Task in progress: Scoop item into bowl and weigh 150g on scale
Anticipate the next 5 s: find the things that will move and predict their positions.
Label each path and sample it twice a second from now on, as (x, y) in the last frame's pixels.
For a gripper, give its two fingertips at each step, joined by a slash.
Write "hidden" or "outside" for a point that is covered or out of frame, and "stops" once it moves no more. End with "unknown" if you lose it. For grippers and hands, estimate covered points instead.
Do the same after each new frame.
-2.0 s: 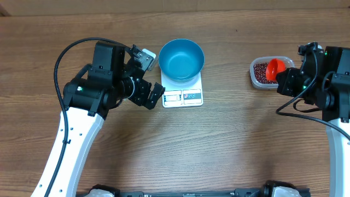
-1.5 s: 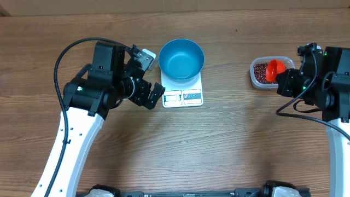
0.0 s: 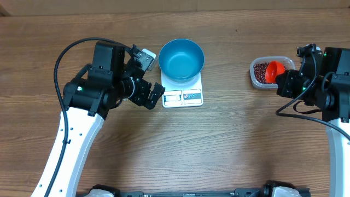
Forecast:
red measuring scoop: (276, 73) (275, 73) (275, 70) (279, 70) (285, 67) (286, 66) (285, 67) (284, 69) (281, 69) (278, 70) (274, 71)
robot's right gripper: (277, 79)/(277, 79) (277, 79)/(277, 79) (276, 79)/(276, 79) (279, 75)/(279, 75) (297, 64)/(297, 64) (286, 74)/(286, 74) (285, 72)/(285, 72) (286, 72)/(286, 72) (284, 75)/(284, 75) (273, 79)/(273, 79) (266, 80)/(266, 80)

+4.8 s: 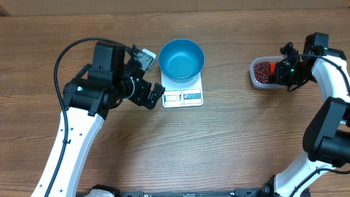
red measuring scoop: (276, 71) (272, 72) (282, 70) (284, 66) (283, 64) (273, 62) (250, 60) (226, 56) (203, 53) (190, 55) (190, 55)
robot's right gripper: (269, 80)/(269, 80) (268, 80)/(268, 80) (283, 77)/(283, 77) (286, 75)/(286, 75) (285, 74)/(285, 74) (277, 71)/(277, 71) (255, 72)/(255, 72) (233, 67)/(233, 67) (209, 60)/(209, 60) (196, 63)/(196, 63) (196, 62)/(196, 62)

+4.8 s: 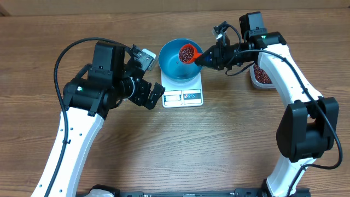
red measuring scoop: (190, 54) (189, 55) (187, 56) (185, 58) (184, 58) (184, 59) (188, 59) (189, 58) (183, 55) hidden (180, 51)
robot's right gripper: (197, 62)/(197, 62) (191, 64)/(191, 64) (190, 65)/(190, 65) (188, 67)/(188, 67) (189, 67)/(189, 67) (189, 67)/(189, 67) (193, 66)/(193, 66) (193, 68)/(193, 68) (192, 65)/(192, 65) (189, 62)/(189, 62) (187, 62)/(187, 62)

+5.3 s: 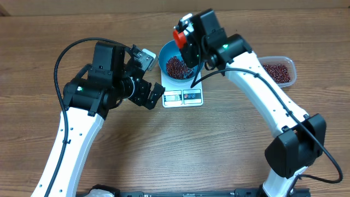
red measuring scoop: (181, 40) (191, 44) (217, 38) (247, 34) (269, 37) (283, 41) (285, 48) (285, 57) (283, 64) (279, 67) (275, 69)
robot's right gripper: (186, 51)/(186, 51) (197, 53)/(197, 53) (223, 46)/(223, 46) (254, 43)/(254, 43) (275, 47)/(275, 47) (285, 50)/(285, 50) (289, 53)/(289, 53) (291, 60)/(291, 60) (285, 70)/(285, 70) (282, 75)/(282, 75) (278, 76)/(278, 76)

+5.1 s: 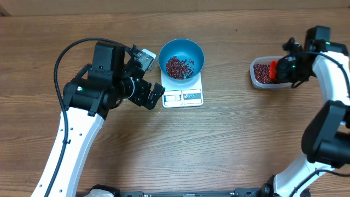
red measuring scoop: (275, 70) (269, 70) (270, 70) (279, 68) (282, 66) (274, 62) (234, 60) (205, 54) hidden hidden hidden
robot's right gripper: (274, 78)/(274, 78) (265, 81)/(265, 81) (268, 78)/(268, 78) (282, 77)/(282, 77) (285, 74)/(285, 74) (278, 72)/(278, 72) (239, 70)/(239, 70) (210, 62)/(210, 62) (195, 66)/(195, 66) (194, 64)/(194, 64) (192, 65)/(192, 65)

